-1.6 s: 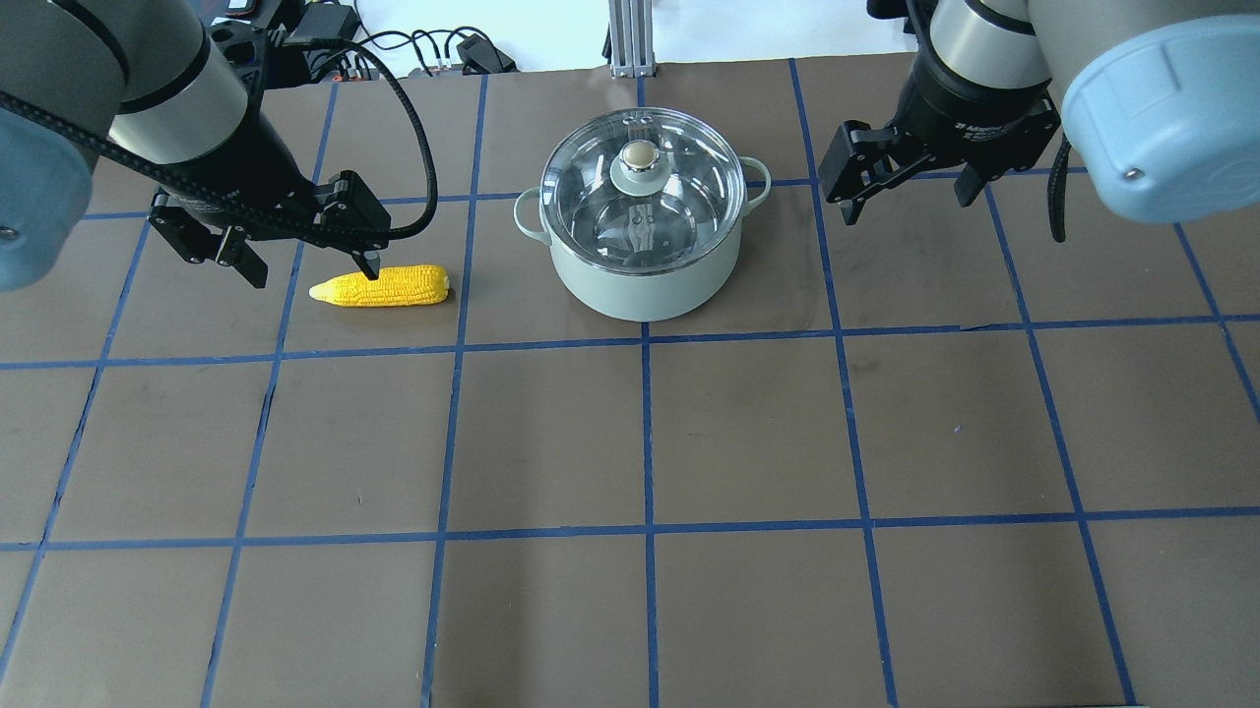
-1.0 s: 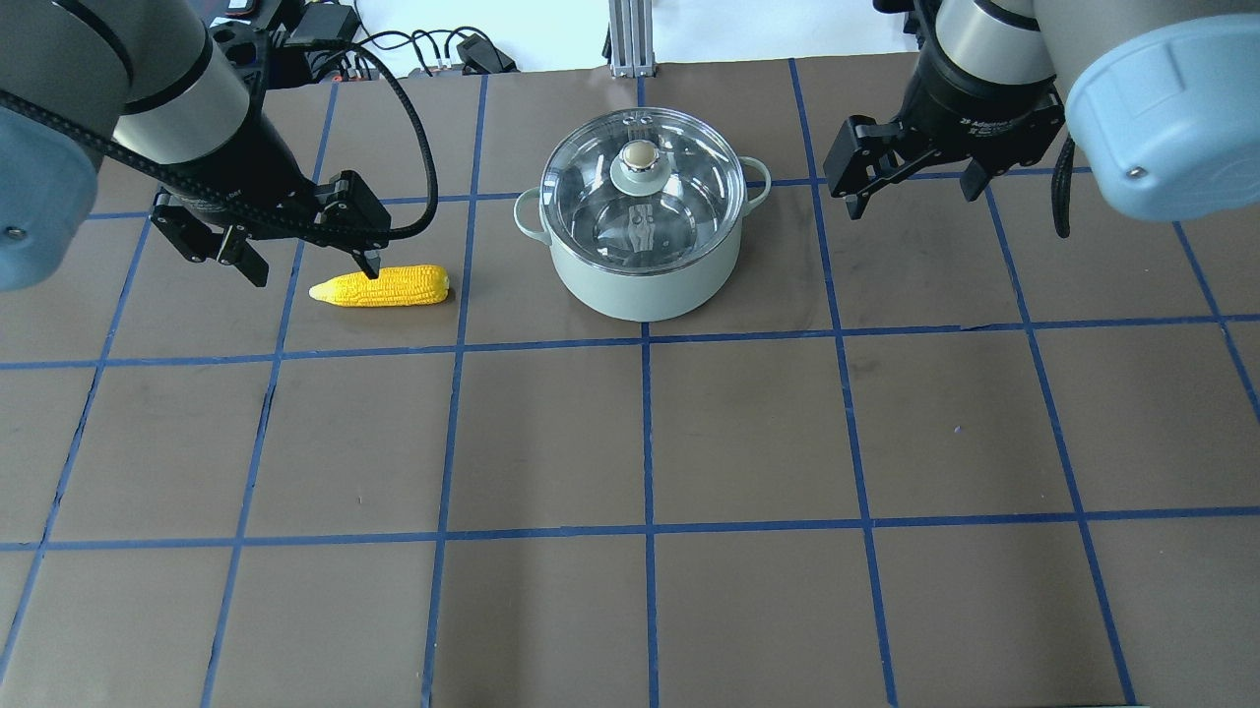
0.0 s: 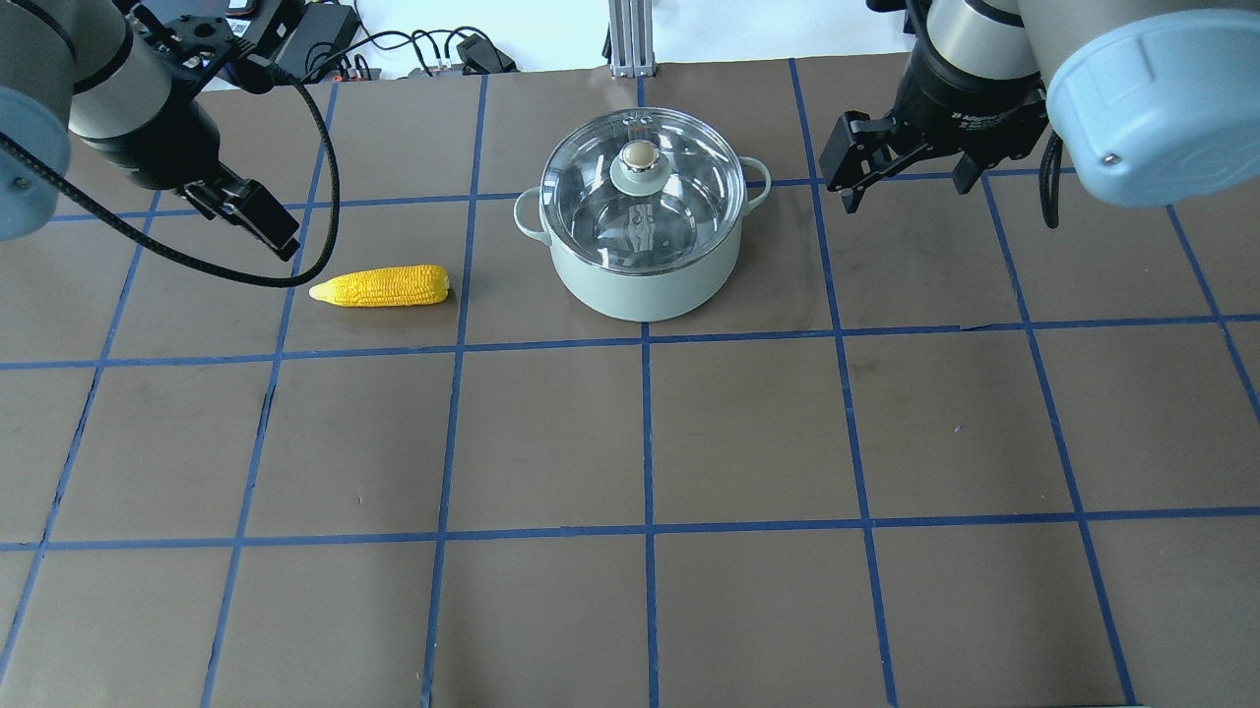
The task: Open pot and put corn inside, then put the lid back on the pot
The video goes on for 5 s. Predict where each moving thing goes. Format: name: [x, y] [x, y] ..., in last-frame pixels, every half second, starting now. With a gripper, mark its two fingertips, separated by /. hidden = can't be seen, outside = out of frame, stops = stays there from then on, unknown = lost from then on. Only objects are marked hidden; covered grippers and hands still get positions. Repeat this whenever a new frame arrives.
yellow corn cob: [384, 287] [384, 287] [384, 287] [384, 287] [384, 287] [384, 287] [384, 287] [384, 287] [376, 265] [365, 244] [359, 237]
robot's left gripper: [218, 218]/[290, 253] [271, 203]/[311, 255] [318, 215]/[335, 271] [343, 223]/[349, 280] [361, 245]/[362, 299] [369, 258]/[368, 310] [374, 267]/[373, 317] [377, 278]/[377, 315] [373, 264]/[375, 288] [358, 239]/[360, 259] [355, 237]/[357, 256]
robot's right gripper: [849, 205]/[951, 189] [821, 142]/[916, 121] [685, 116]/[767, 102] [633, 143]/[710, 140] [612, 157]/[684, 155] [618, 164]/[666, 163] [616, 165]/[662, 165] [608, 160]/[661, 160] [613, 157]/[663, 157] stops

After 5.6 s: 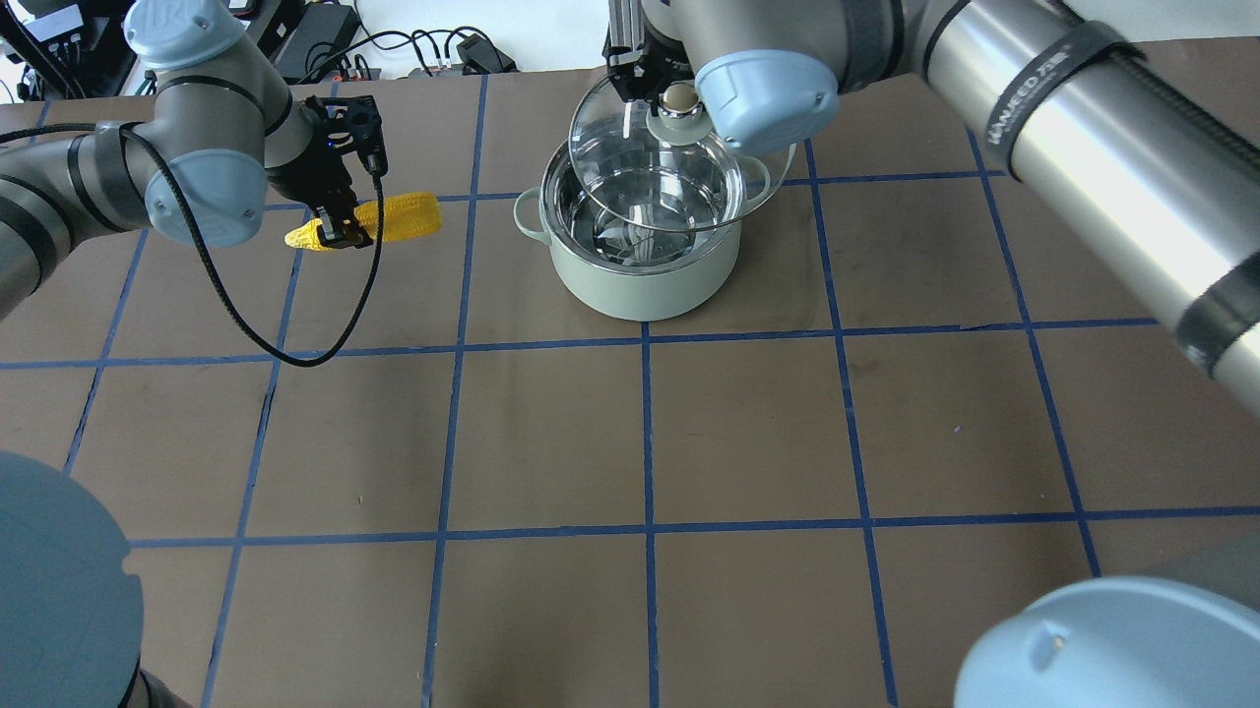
yellow corn cob: [368, 222] [437, 164] [512, 133] [607, 156] [630, 162] [639, 180] [644, 201] stops
glass pot lid with knob: [681, 144] [829, 136] [895, 209] [904, 246] [894, 233] [894, 232] [896, 232] [884, 213] [829, 170] [708, 166] [657, 184]
robot's left gripper: [361, 224]/[364, 245] [426, 162]/[434, 185] [521, 128]/[530, 153] [595, 156]/[601, 182] [611, 152]/[616, 177] [620, 155]/[625, 181] [606, 113]/[623, 187] [527, 79]/[551, 156] [396, 76]/[449, 137] [353, 149]/[438, 160] [282, 213]/[382, 210]
robot's right gripper: [655, 108]/[699, 104] [799, 92]/[852, 86] [864, 181]/[921, 173] [863, 198]/[920, 193] [855, 185]/[912, 178] [856, 186]/[912, 180] [857, 190]/[914, 184] [852, 173]/[908, 167] [789, 110]/[840, 107] [664, 134]/[708, 133] [632, 151]/[673, 150]

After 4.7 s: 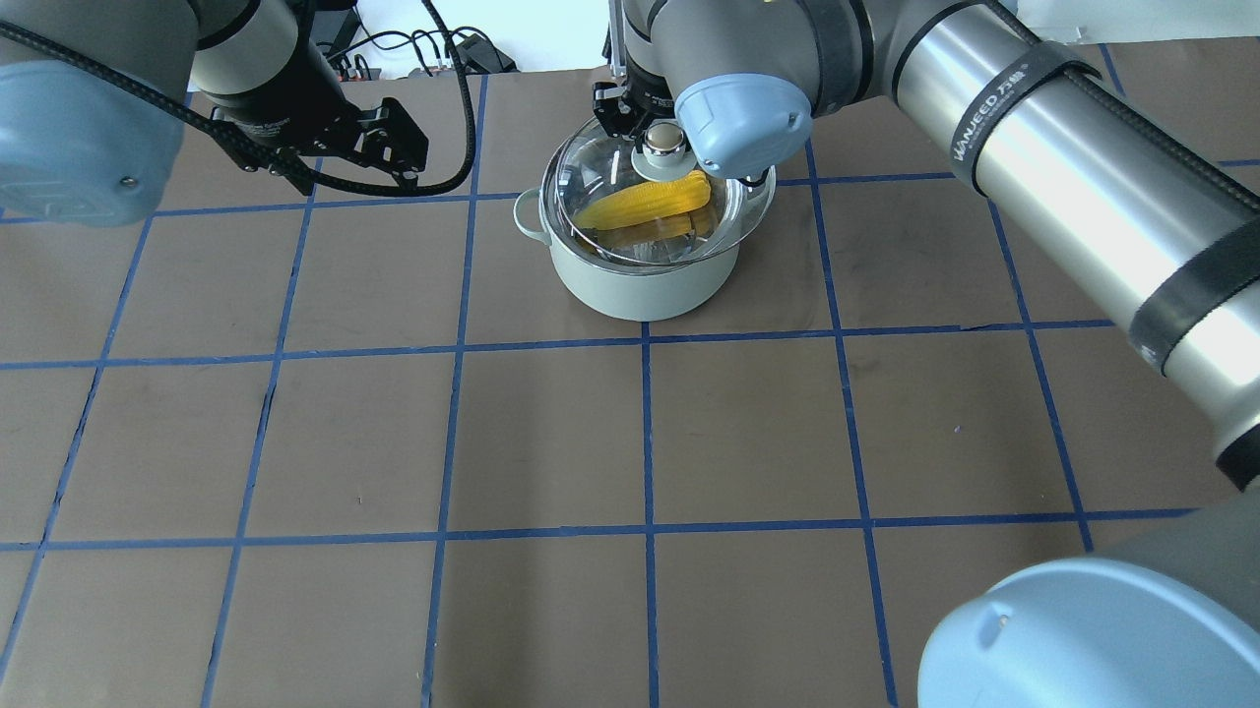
glass pot lid with knob: [665, 179] [651, 188] stops
robot's left gripper: [319, 185]/[412, 186] [279, 226]/[379, 223] [331, 243]/[425, 232] [339, 248]/[432, 235] [328, 262]/[422, 249] [325, 262]/[419, 250] [313, 264]/[409, 254] stops
robot's right gripper: [643, 144]/[686, 144] [628, 156]/[669, 156] [624, 159]/[664, 158] [622, 157]/[662, 156] [622, 157]/[661, 156] [621, 156]/[661, 155] [621, 156]/[661, 155] [622, 159]/[661, 158] [622, 162]/[662, 162] [609, 151]/[684, 147] [703, 125]/[793, 120]

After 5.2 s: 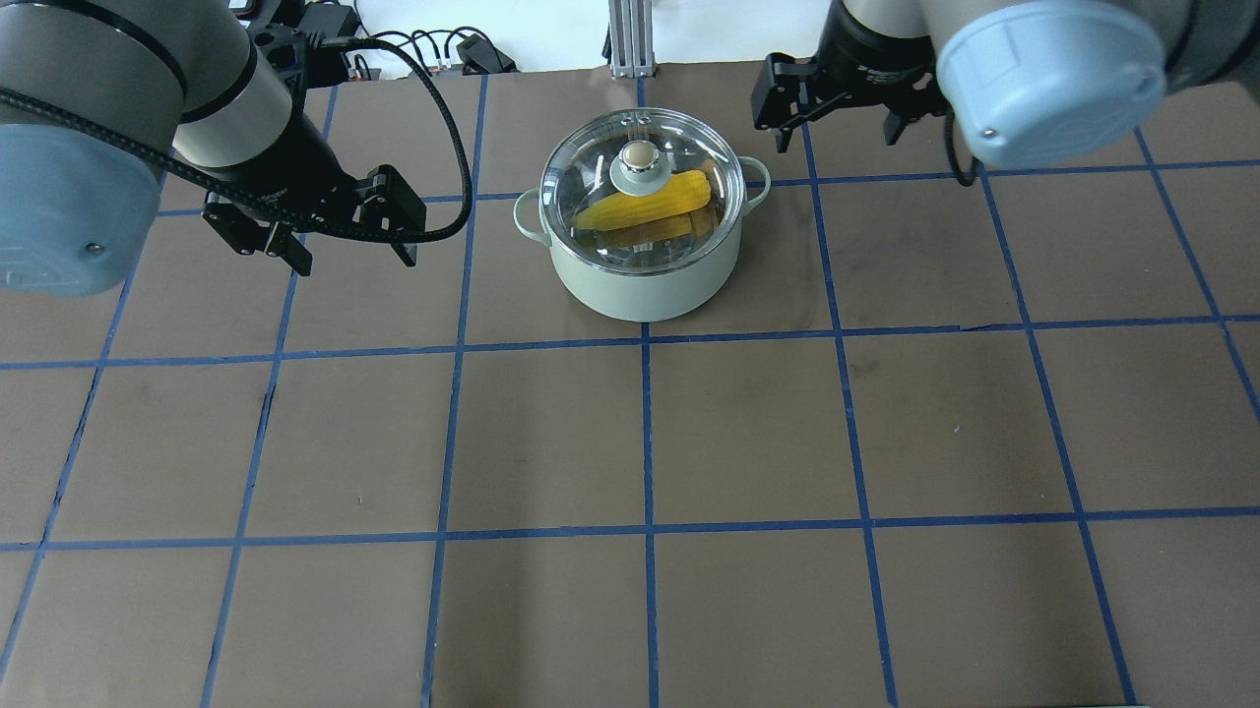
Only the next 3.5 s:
robot's right gripper: [784, 145]/[883, 139] [840, 210]/[949, 203] [844, 213]/[952, 202] [842, 212]/[950, 201] [849, 209]/[958, 197] [871, 206]/[980, 197] [894, 204]/[1004, 199] [891, 202]/[1000, 197]

